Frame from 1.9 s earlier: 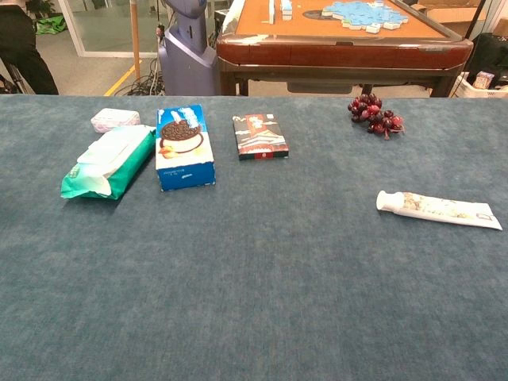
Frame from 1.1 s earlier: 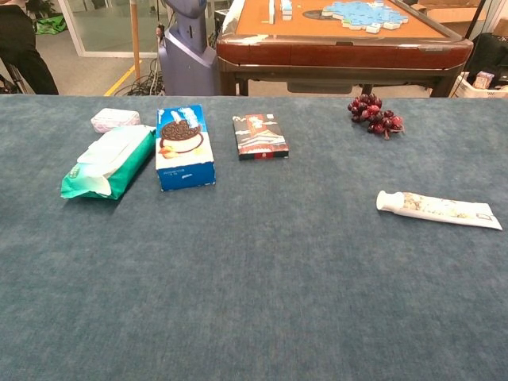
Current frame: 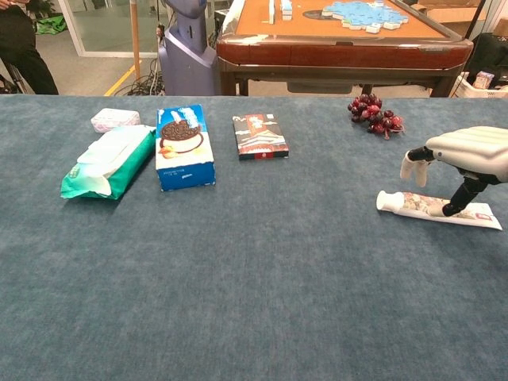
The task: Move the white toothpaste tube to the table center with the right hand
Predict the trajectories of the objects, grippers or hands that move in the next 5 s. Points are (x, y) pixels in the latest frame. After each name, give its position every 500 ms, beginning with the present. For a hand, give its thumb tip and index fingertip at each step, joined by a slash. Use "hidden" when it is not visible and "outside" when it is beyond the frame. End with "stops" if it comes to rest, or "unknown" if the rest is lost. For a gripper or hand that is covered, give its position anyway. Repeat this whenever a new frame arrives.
white toothpaste tube: (438, 210) (438, 210) (442, 211) (444, 213) (432, 204) (395, 193) (340, 204) (309, 204) (281, 202) (264, 205) (262, 206)
left robot hand: outside outside outside outside outside outside (0, 181)/(58, 125) (23, 215)/(99, 160) (63, 238)/(146, 189) (94, 249)/(176, 207) (109, 248)/(190, 209)
right robot hand: (429, 211)/(404, 177) (424, 217)/(405, 189) (426, 220)/(412, 194) (425, 222)/(413, 196) (407, 210)/(396, 185) (369, 199)/(353, 177) (314, 210)/(295, 185) (285, 211)/(264, 188) (260, 211)/(237, 191) (242, 215)/(220, 195) (239, 216)/(218, 196)

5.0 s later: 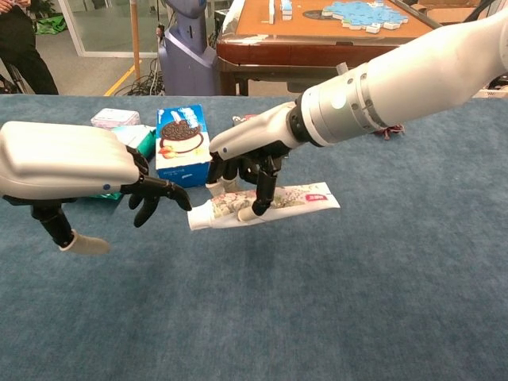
white toothpaste tube: (262, 206) (260, 205) (257, 198) (255, 190) (257, 189) (255, 189) (249, 188) (273, 189) (273, 205) (267, 217) (267, 217)
left robot hand: (109, 248)/(190, 209) (108, 254)/(190, 217) (105, 258)/(186, 220) (104, 263)/(186, 225) (100, 269)/(177, 236) (102, 270)/(174, 240) (100, 267)/(167, 238) (77, 249)/(150, 213) (60, 237)/(135, 197) (45, 221)/(116, 177) (0, 163)/(25, 110)
right robot hand: (239, 216)/(218, 196) (235, 217)/(215, 197) (232, 213)/(213, 193) (230, 209)/(212, 191) (230, 205)/(213, 188) (226, 205)/(210, 187) (220, 203)/(204, 182) (246, 202)/(231, 182) (269, 210)/(235, 179) (292, 190)/(231, 127) (448, 125)/(407, 43)

